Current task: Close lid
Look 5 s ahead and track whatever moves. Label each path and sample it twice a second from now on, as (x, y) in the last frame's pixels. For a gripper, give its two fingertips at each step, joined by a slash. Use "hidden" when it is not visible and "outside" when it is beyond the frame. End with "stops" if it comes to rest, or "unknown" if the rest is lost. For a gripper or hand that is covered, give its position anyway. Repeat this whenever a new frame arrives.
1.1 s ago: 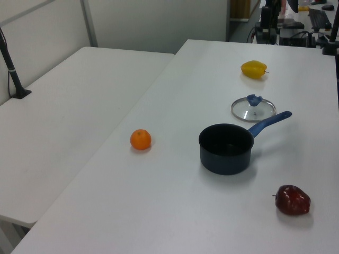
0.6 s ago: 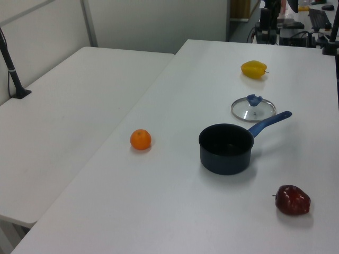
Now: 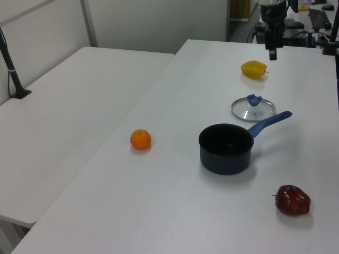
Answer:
glass lid with blue knob: (254, 108) (254, 108) (254, 108) (254, 108) (254, 108) (254, 108) (254, 107) (254, 103) (248, 82) (232, 79) (224, 104)
gripper: (279, 48)/(273, 60) (277, 72)/(271, 83) (267, 83)/(261, 94) (259, 92)/(255, 104) (258, 97)/(253, 108) (256, 96)/(251, 105) (258, 97)/(252, 106) (257, 94)/(252, 100) (252, 70)/(246, 76) (235, 60)/(229, 67) (226, 92)/(222, 100)

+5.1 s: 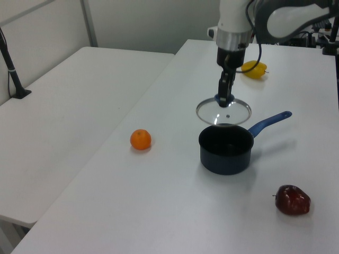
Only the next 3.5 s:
glass lid with blue knob: (224, 111) (225, 128) (226, 135) stops
gripper: (226, 97)/(222, 106) (228, 116)/(225, 125) (227, 122)/(224, 132) (229, 123)/(226, 133) (229, 122)/(225, 134) (227, 112)/(222, 127) (250, 58)/(243, 71) (268, 36)/(261, 47)

